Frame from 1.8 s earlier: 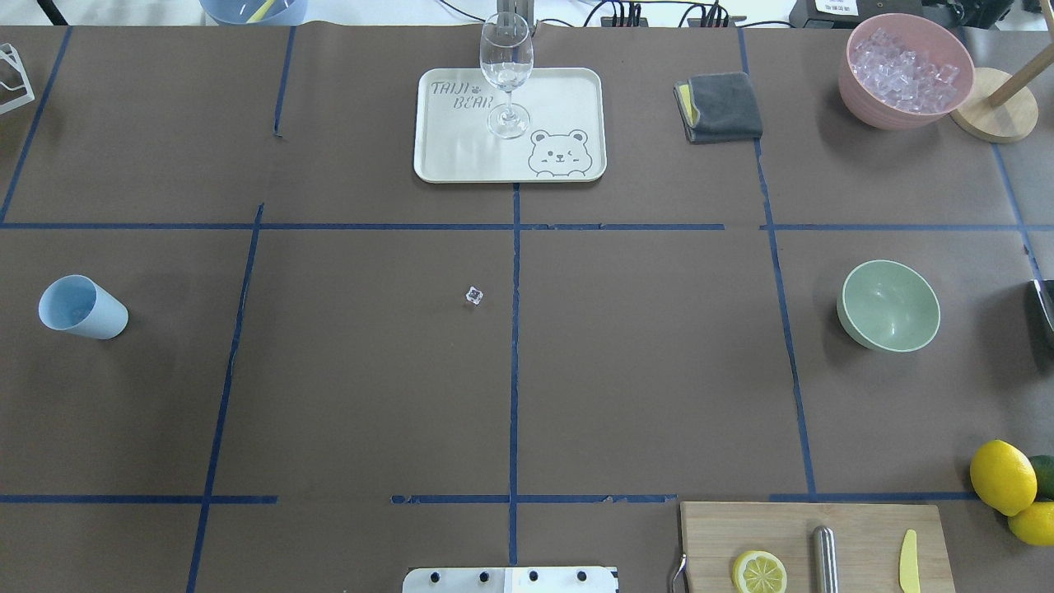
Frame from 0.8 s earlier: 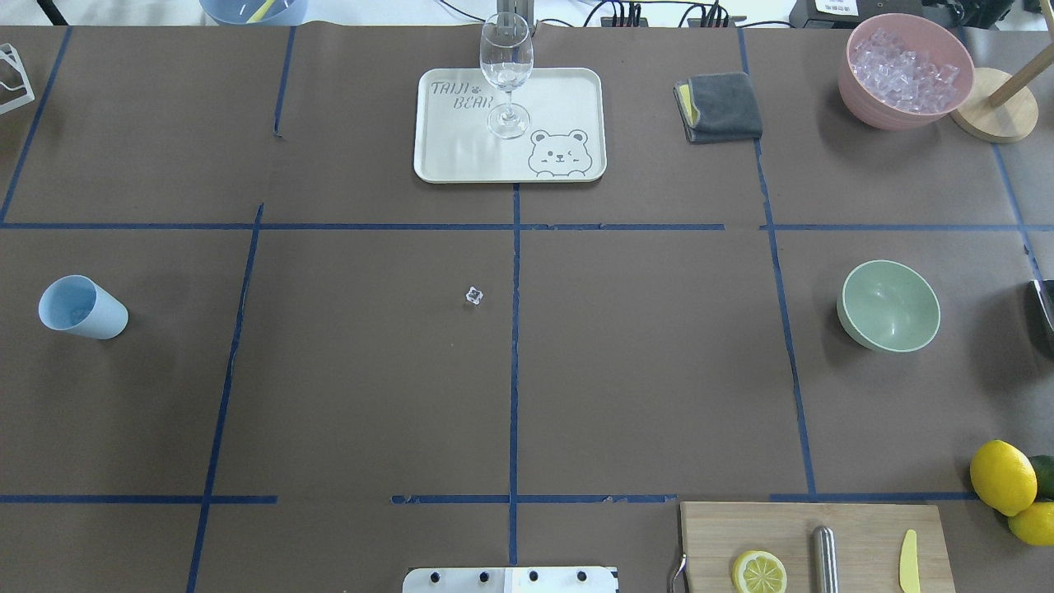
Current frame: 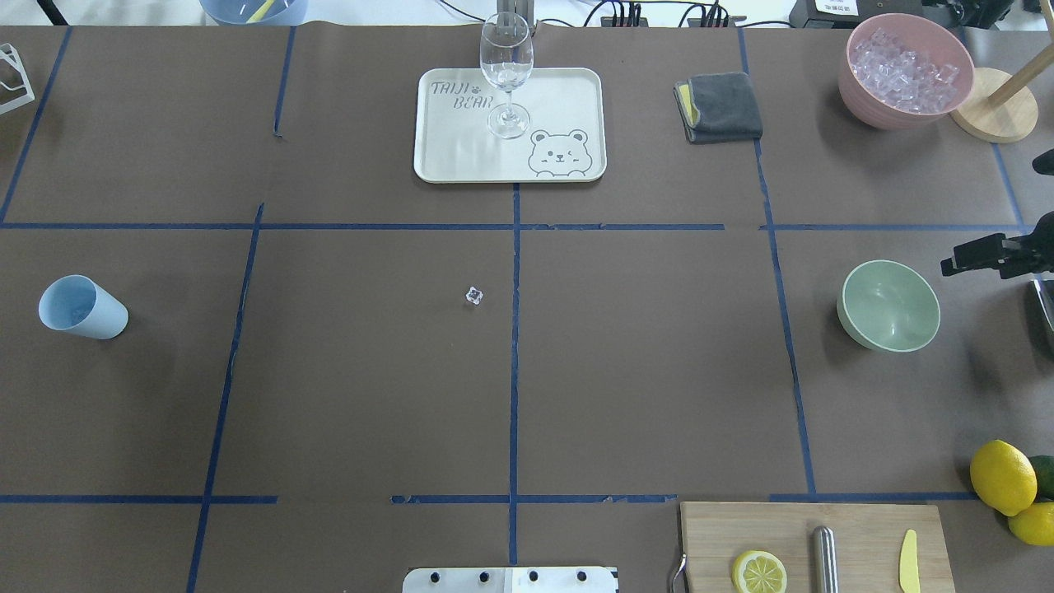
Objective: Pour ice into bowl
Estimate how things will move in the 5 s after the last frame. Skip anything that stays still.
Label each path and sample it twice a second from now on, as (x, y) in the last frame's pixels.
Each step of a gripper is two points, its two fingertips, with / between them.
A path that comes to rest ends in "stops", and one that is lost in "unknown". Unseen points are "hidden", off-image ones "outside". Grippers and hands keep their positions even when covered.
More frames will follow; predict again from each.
green bowl: (888, 306) (888, 306) (888, 306) (891, 306) (888, 277) (803, 264) (662, 273) (520, 282) (398, 288) (355, 282) (351, 283)
robot's left gripper: outside outside outside outside outside outside outside outside/(45, 340) outside/(66, 348) (25, 355)/(90, 353) (41, 351)/(106, 350)
robot's right gripper: (942, 269)/(996, 271) (899, 299)/(952, 301) (899, 314)/(931, 315) (914, 316)/(918, 316) (924, 291)/(927, 291) (860, 249)/(864, 250) (718, 273)/(722, 274) (581, 305)/(585, 306) (448, 309)/(452, 310) (393, 296)/(397, 297) (391, 300)/(407, 305)

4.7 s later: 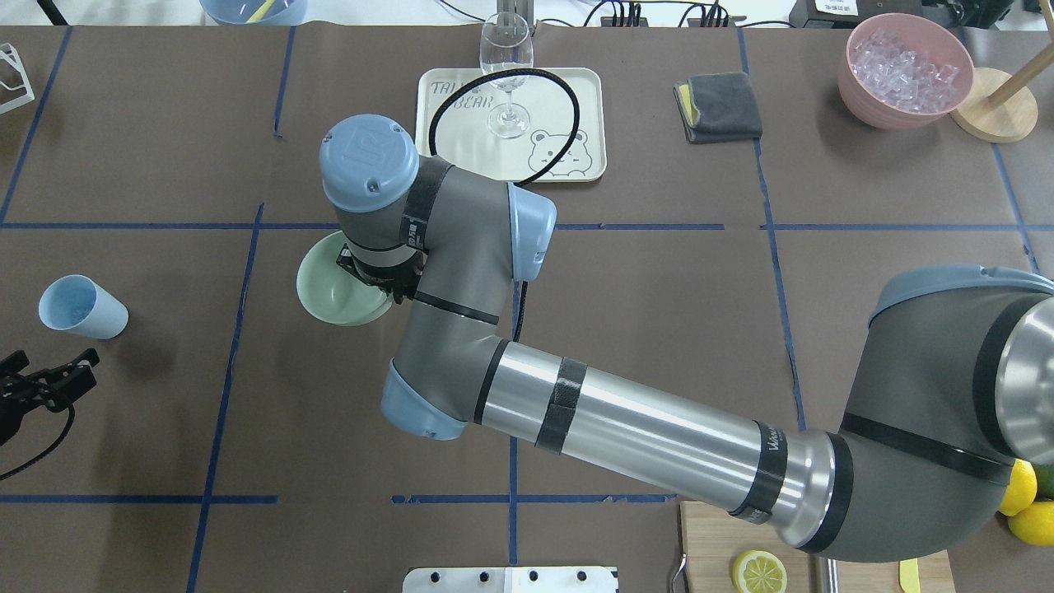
green bowl: (348, 278) (353, 286) (359, 293) stops
light blue cup: (84, 308) (84, 308) (84, 308) (84, 308) (84, 307) (86, 304) (93, 296) (91, 258) (128, 220) (205, 196) (264, 207)
pile of ice cubes: hidden hidden hidden hidden hidden hidden hidden hidden hidden (235, 198) (261, 218)
robot's left gripper: (29, 354)/(94, 353) (49, 348)/(113, 347) (53, 342)/(118, 342) (69, 333)/(132, 333) (53, 314)/(118, 313) (61, 309)/(125, 309) (68, 299)/(128, 298) (83, 260)/(132, 262) (98, 215)/(150, 223) (174, 191)/(225, 207) (245, 199)/(291, 219)
robot's right gripper: (395, 295)/(399, 297) (381, 301)/(416, 312) (358, 294)/(420, 315) (355, 295)/(419, 316) (354, 294)/(419, 315) (388, 297)/(454, 318) (403, 297)/(470, 319) (407, 291)/(474, 313) (491, 296)/(559, 317) (557, 298)/(625, 314) (570, 295)/(637, 306)

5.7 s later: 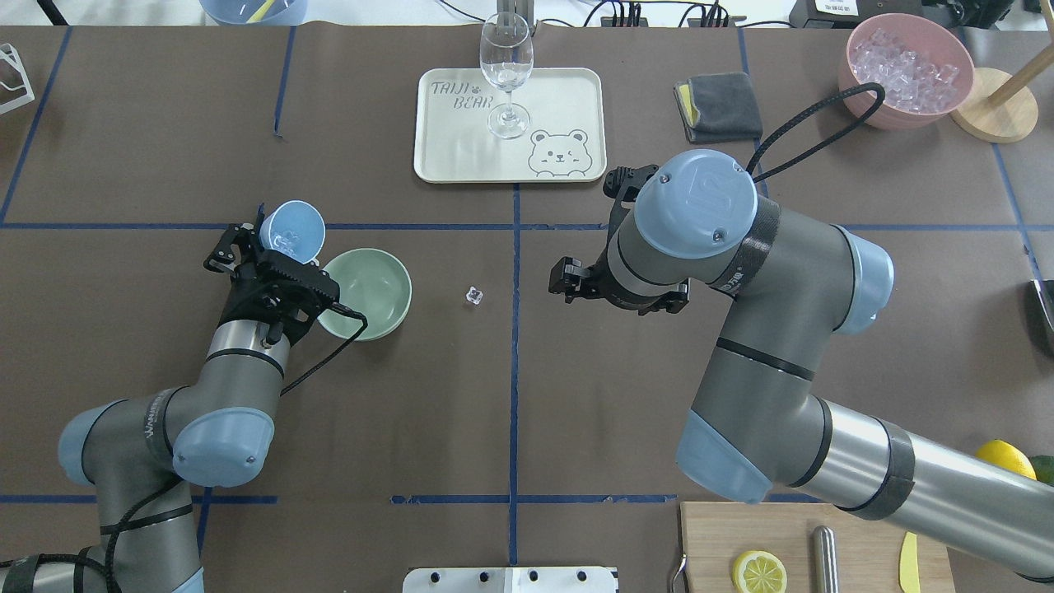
light blue cup: (293, 232) (276, 231) (265, 232) (263, 233) (262, 234) (262, 236) (262, 235) stops
pile of ice cubes: (285, 244) hidden hidden hidden (354, 282) (371, 304) stops
single ice cube: hidden hidden hidden hidden (404, 275) (435, 285) stops
robot's left gripper: (261, 219)/(305, 244) (247, 207)/(283, 235) (248, 199)/(270, 230) (252, 198)/(261, 229) (255, 204)/(260, 234) (255, 206)/(260, 235) (255, 205)/(260, 235) (254, 202)/(264, 233) (247, 201)/(269, 231) (247, 204)/(285, 232) (255, 216)/(303, 239)

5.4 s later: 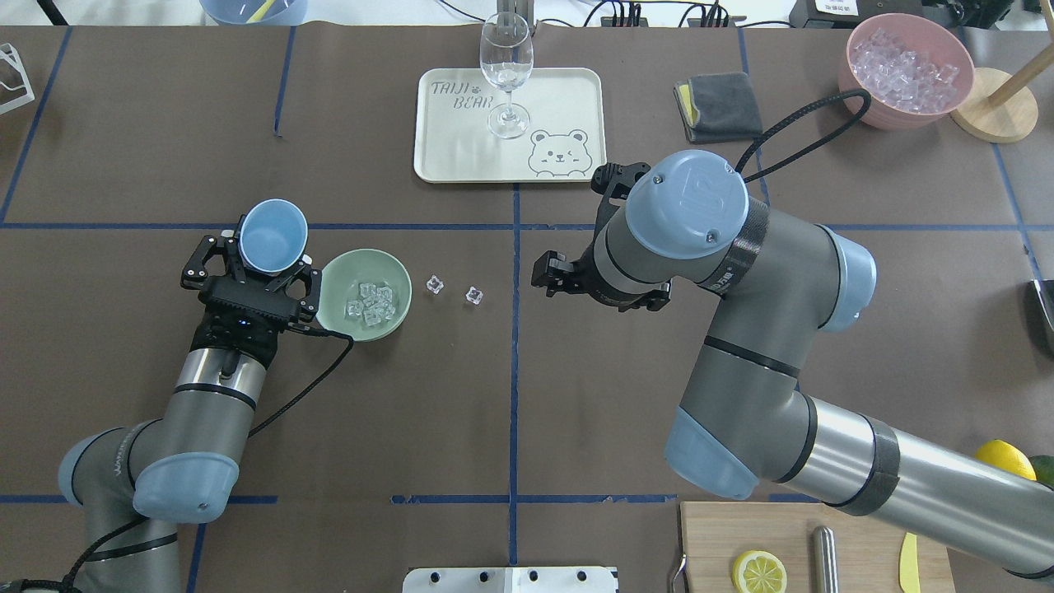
light blue cup: (273, 237) (184, 259) (100, 280) (90, 285) (84, 295) (83, 302) (86, 306) stops
robot's left gripper: (244, 226)/(297, 242) (178, 251)/(229, 264) (97, 271)/(146, 281) (73, 289)/(118, 294) (73, 293)/(117, 298) (82, 297)/(125, 301) (74, 300)/(132, 305) (61, 299)/(119, 305) (47, 299)/(105, 305) (38, 301)/(97, 308) (12, 291)/(73, 299)
robot's right gripper: (551, 290)/(617, 303) (548, 289)/(614, 302) (521, 285)/(586, 299) (464, 276)/(528, 292) (419, 288)/(482, 305) (411, 296)/(474, 313) (397, 293)/(460, 310) (398, 290)/(460, 307) (389, 291)/(449, 306) (395, 302)/(439, 314) (404, 313)/(408, 314)

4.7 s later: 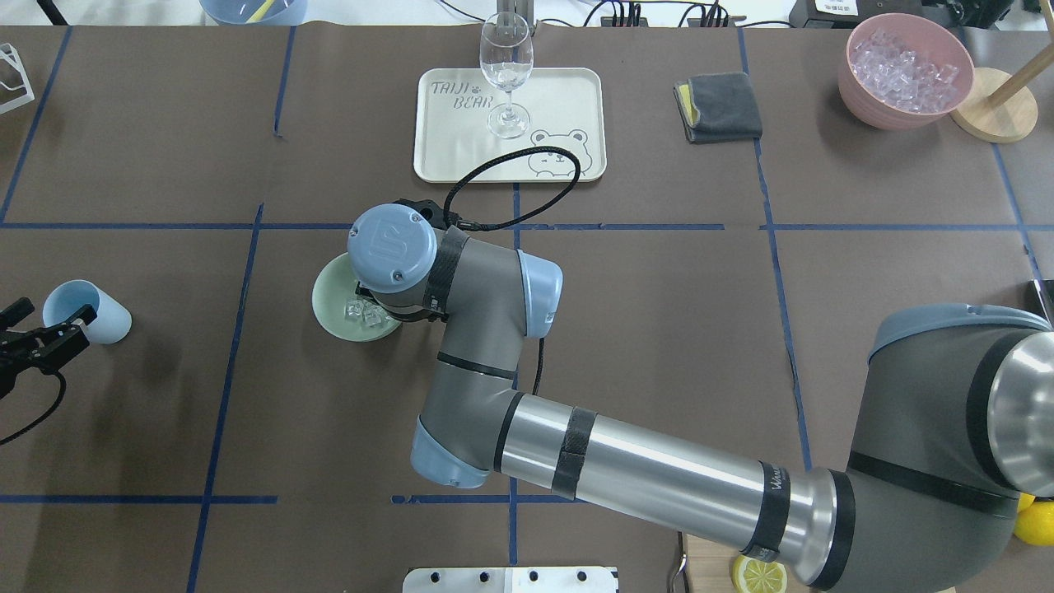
green bowl: (361, 295) (352, 302) (347, 293) (392, 268) (574, 244) (696, 243) (858, 284) (930, 305) stops
pile of ice cubes: (371, 306) (360, 314) (355, 306) (398, 283) (569, 259) (679, 261) (834, 299) (906, 318) (898, 317) stops
robot's left gripper: (27, 301)/(87, 308) (5, 283)/(67, 291) outside/(44, 263) outside/(23, 202) outside outside outside outside outside outside outside
robot's right gripper: (402, 308)/(426, 314) (398, 312)/(401, 313) (382, 304)/(385, 305) (442, 278)/(446, 279) (625, 245)/(628, 246) (773, 259)/(777, 259) (933, 298)/(936, 298) (972, 314)/(975, 314) (958, 303)/(961, 303) (930, 287)/(971, 290) (971, 261)/(1035, 258)

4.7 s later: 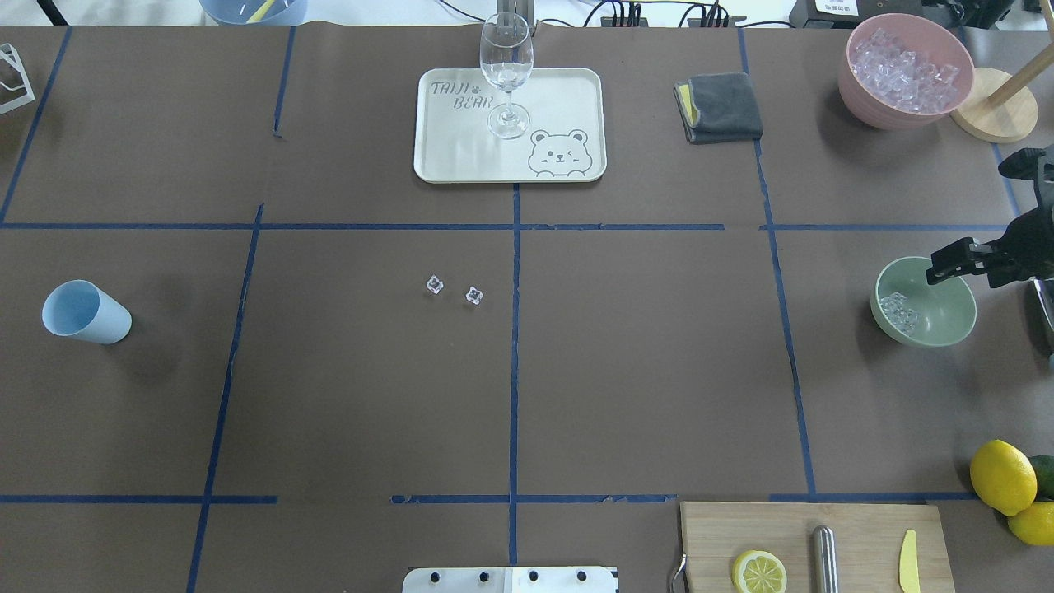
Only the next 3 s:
robot's right gripper: (932, 277)/(987, 279) (1020, 249)/outside outside outside outside outside outside

